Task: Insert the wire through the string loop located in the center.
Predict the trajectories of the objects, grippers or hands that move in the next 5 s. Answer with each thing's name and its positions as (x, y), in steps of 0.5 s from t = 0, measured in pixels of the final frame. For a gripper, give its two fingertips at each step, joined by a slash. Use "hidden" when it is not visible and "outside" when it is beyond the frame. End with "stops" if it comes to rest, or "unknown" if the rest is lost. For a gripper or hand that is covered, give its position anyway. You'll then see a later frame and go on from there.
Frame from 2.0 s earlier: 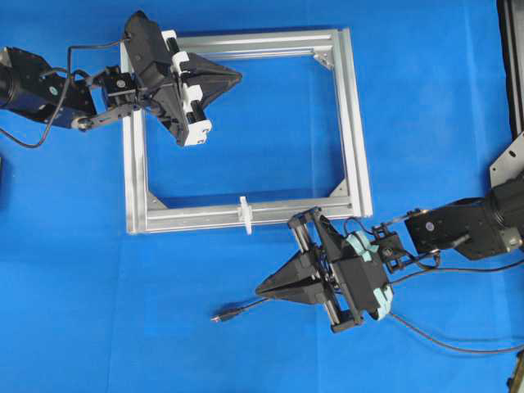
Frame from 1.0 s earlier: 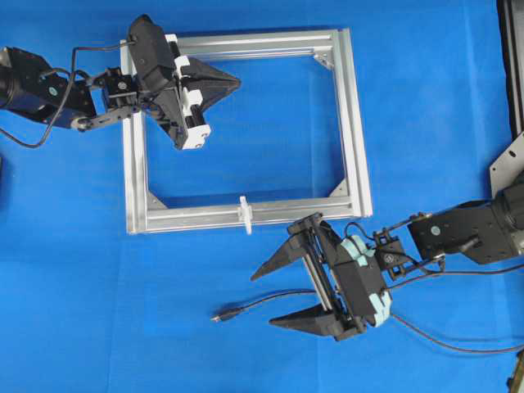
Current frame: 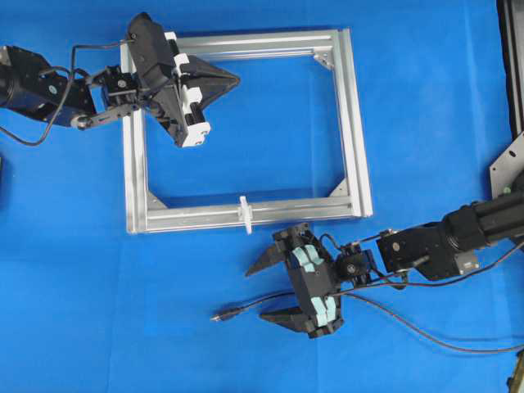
black wire with plug: (375, 305) (375, 303) (375, 300) (375, 300) (376, 298) (376, 298) (376, 298) (376, 298) (385, 291) (399, 280) (405, 265)
robot's right gripper: (259, 324)/(246, 277) (255, 315)/(247, 287) (252, 302)/(251, 300) (254, 307)/(253, 305) (255, 307)/(255, 306) (255, 308)/(255, 306) (255, 307)/(254, 306) (255, 308)/(255, 306) (265, 304)/(264, 303) (307, 287)/(306, 285) (310, 283)/(310, 282)

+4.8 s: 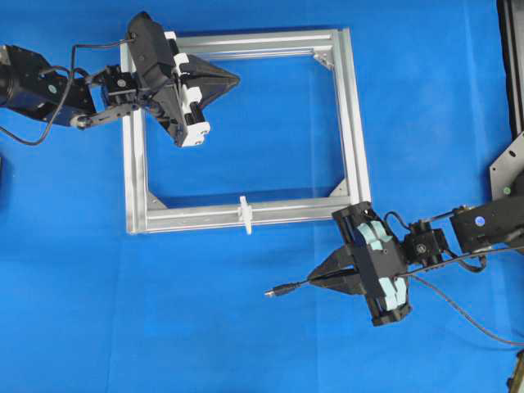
black wire with plug: (406, 275) (403, 246) (400, 228) (400, 226) (400, 226) (400, 226) (400, 226) (398, 227) (395, 229) (387, 234) (379, 239)
robot's right gripper: (312, 286)/(311, 284) (300, 243)/(300, 241) (298, 208)/(298, 206) (298, 208)/(298, 206) (298, 208)/(298, 206) (297, 207)/(297, 206) (297, 208)/(297, 206) (297, 208)/(297, 206) (286, 211)/(286, 210) (255, 214)/(255, 213) (247, 215)/(247, 214)

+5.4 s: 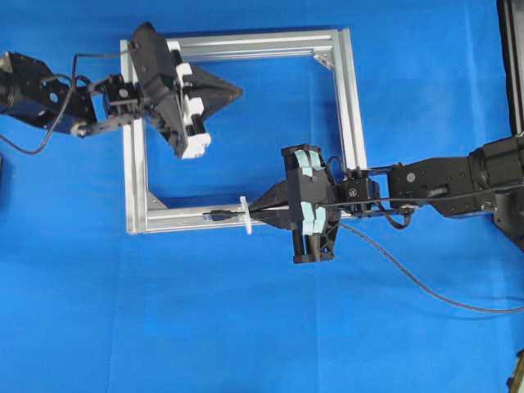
robot's left gripper: (237, 97)/(238, 100) (222, 181)/(222, 185) (217, 207)/(217, 211) (217, 196)/(216, 220) (220, 190)/(216, 245) (224, 197)/(221, 249) (224, 197)/(221, 249) (224, 197)/(222, 249) (224, 213)/(223, 233) (223, 219)/(223, 226) (223, 219)/(223, 226)
robot's right gripper: (247, 215)/(247, 214) (247, 215)/(247, 214) (247, 217)/(247, 215) (247, 218)/(247, 217) (247, 218)/(247, 217) (247, 219)/(247, 217) (248, 219)/(247, 217) (248, 219)/(247, 217) (248, 219)/(247, 217) (248, 219)/(248, 217) (250, 239)/(248, 198)

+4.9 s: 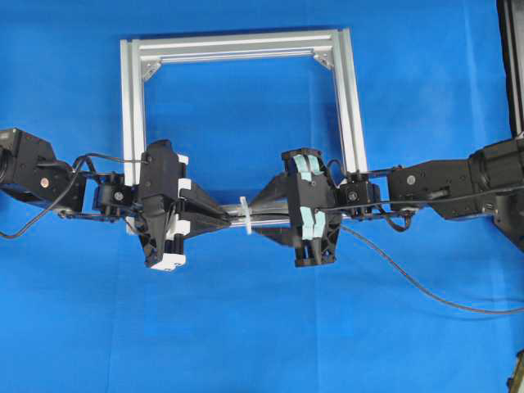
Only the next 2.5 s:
black wire with plug: (373, 246) (372, 246) (344, 251) (315, 271) (307, 270) (313, 269)
robot's left gripper: (223, 219)/(223, 226) (222, 219)/(222, 226) (180, 210)/(180, 218) (124, 209)/(123, 216) (104, 204)/(102, 212) (105, 183)/(97, 233)
robot's right gripper: (250, 231)/(249, 206) (251, 247)/(249, 191) (253, 247)/(251, 190) (256, 250)/(253, 193) stops

